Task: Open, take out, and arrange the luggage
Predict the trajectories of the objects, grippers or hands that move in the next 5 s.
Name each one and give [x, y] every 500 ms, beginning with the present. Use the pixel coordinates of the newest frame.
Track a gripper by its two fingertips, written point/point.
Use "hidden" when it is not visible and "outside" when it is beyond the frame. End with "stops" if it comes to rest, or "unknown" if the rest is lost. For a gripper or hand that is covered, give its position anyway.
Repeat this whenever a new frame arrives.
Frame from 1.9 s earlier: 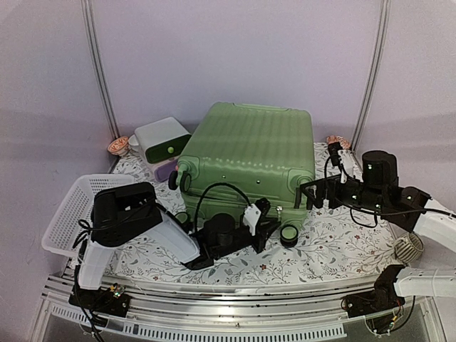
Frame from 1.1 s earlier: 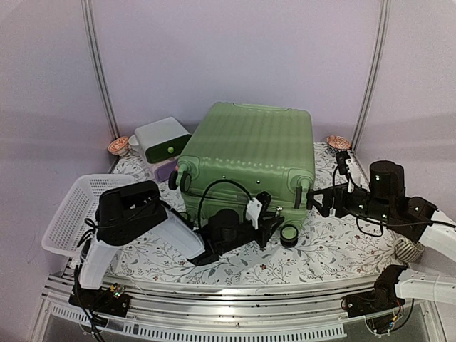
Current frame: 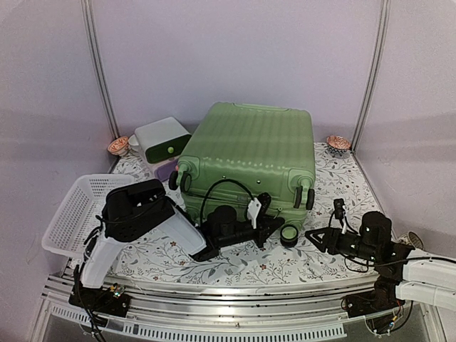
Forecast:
green hard-shell suitcase: [247, 164] [248, 164] [248, 164] [248, 164] [248, 164] [248, 164] [248, 164] [247, 164] [247, 164] [249, 164] [257, 166]
robot's left gripper: [284, 222]/[284, 222] [286, 223]/[286, 223] [295, 224]/[295, 224] [284, 234]/[289, 243] [273, 229]/[278, 237] [267, 228]/[272, 235] [265, 225]/[269, 232] [264, 225]/[269, 232] [264, 225]/[268, 232] [261, 223]/[266, 229] [261, 223]/[265, 229]
robot's right gripper: [306, 234]/[313, 234] [302, 228]/[307, 227] [305, 224]/[309, 223] [301, 228]/[306, 226] [297, 225]/[302, 224] [290, 222]/[294, 222] [286, 222]/[290, 222] [283, 217]/[286, 216] [284, 211]/[285, 211] [296, 214]/[296, 214] [309, 212]/[309, 212]

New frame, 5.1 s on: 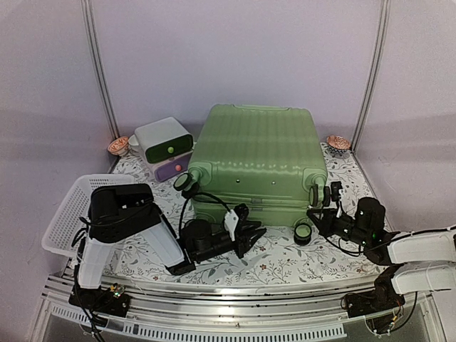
robot's left gripper: [260, 223]/[265, 229] [253, 214]/[258, 219] [253, 214]/[258, 219] [250, 211]/[255, 216] [245, 209]/[251, 212] [237, 211]/[243, 214] [218, 198]/[224, 200] [203, 194]/[211, 197] [189, 186]/[199, 190] [184, 183]/[194, 187] [179, 179]/[189, 183]
robot's right gripper: [309, 212]/[309, 212] [300, 219]/[302, 218] [304, 215]/[306, 215] [308, 214]/[308, 214] [312, 210]/[313, 210] [323, 206]/[324, 206] [319, 207]/[322, 207] [313, 210]/[323, 212] [318, 208]/[328, 209] [317, 206]/[323, 206] [327, 203]/[330, 203]

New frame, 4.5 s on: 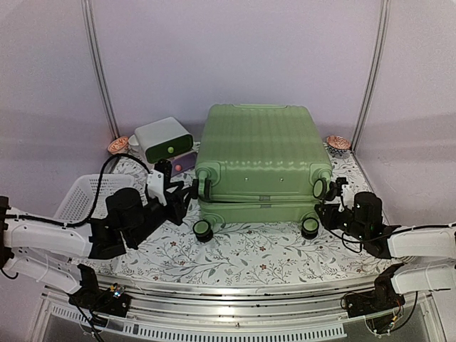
green hard-shell suitcase: [262, 165] [262, 165] [262, 165] [263, 165] [264, 165] [264, 165] [258, 165] [251, 165] [243, 165] stops
robot's left gripper: [184, 183]/[194, 187] [179, 179]/[189, 183] [177, 179]/[188, 183] [179, 183]/[198, 190] [187, 178]/[213, 189] [199, 178]/[225, 188] [198, 182]/[216, 189] [176, 183]/[193, 188] stops
robot's right gripper: [317, 206]/[323, 206] [327, 203]/[330, 203] [326, 202]/[326, 202] [329, 198]/[329, 198] [329, 198]/[329, 198] [329, 198]/[329, 198] [328, 198]/[329, 198] [316, 200]/[317, 200] [312, 194]/[312, 194] [313, 184]/[314, 184] [308, 175]/[309, 175]

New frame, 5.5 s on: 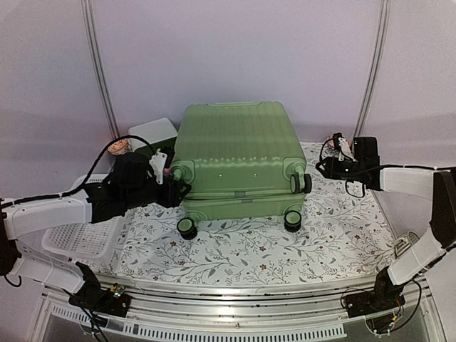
green hard-shell suitcase: [239, 162] [246, 162] [249, 162] [249, 162] [250, 162] [256, 160] [262, 159] [266, 158] [266, 158] [266, 161] [266, 164]
robot's left gripper: [175, 183]/[191, 188] [187, 186]/[204, 192] [192, 187]/[212, 194] [157, 164]/[182, 165] [154, 194]/[171, 189] [174, 210]/[188, 205] [215, 228]/[229, 225] [232, 211]/[247, 213] [193, 183]/[211, 183] [181, 175]/[198, 174] [173, 166]/[192, 166]
robot's right gripper: [317, 165]/[325, 166] [331, 155]/[344, 156] [330, 159]/[345, 161] [318, 164]/[335, 166] [315, 172]/[336, 173] [317, 174]/[339, 175] [328, 167]/[350, 169] [298, 182]/[316, 180] [265, 201]/[282, 192] [269, 203]/[280, 197] [290, 223]/[301, 213]

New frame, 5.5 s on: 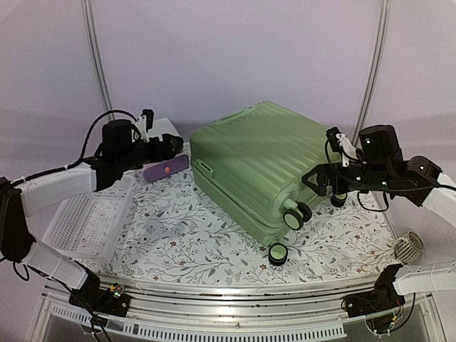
robot's left gripper: [164, 145]/[182, 141] [167, 142]/[185, 138] [177, 139]/[194, 136] [193, 131]/[205, 128] [195, 137]/[204, 135] [189, 159]/[201, 160] [193, 166]/[207, 171] [167, 163]/[186, 165] [166, 196]/[183, 192] [177, 207]/[191, 203] [183, 205]/[198, 203]
robot's right gripper: [303, 179]/[326, 176] [332, 162]/[356, 173] [328, 169]/[354, 180] [345, 171]/[362, 180] [334, 166]/[352, 174] [325, 152]/[344, 157] [318, 127]/[341, 133] [348, 148]/[373, 157] [355, 184]/[377, 200] [354, 196]/[374, 213] [331, 200]/[342, 206]

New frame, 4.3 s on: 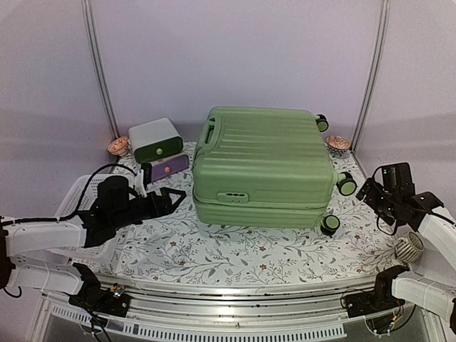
robot's left gripper: [171, 199]/[186, 195] [182, 211]/[197, 208] [183, 201]/[198, 200] [175, 184]/[191, 185] [174, 180]/[192, 186] [177, 183]/[194, 189] [177, 182]/[194, 188] [177, 181]/[193, 187] [177, 183]/[193, 189] [180, 187]/[196, 194] [187, 182]/[203, 191]
robot's right gripper: [361, 190]/[382, 208] [335, 206]/[350, 217] [328, 194]/[338, 195] [330, 168]/[340, 166] [335, 130]/[347, 131] [343, 161]/[359, 175] [337, 175]/[343, 194] [340, 162]/[342, 184] [341, 163]/[341, 188] [334, 151]/[333, 174] [333, 127]/[333, 148]

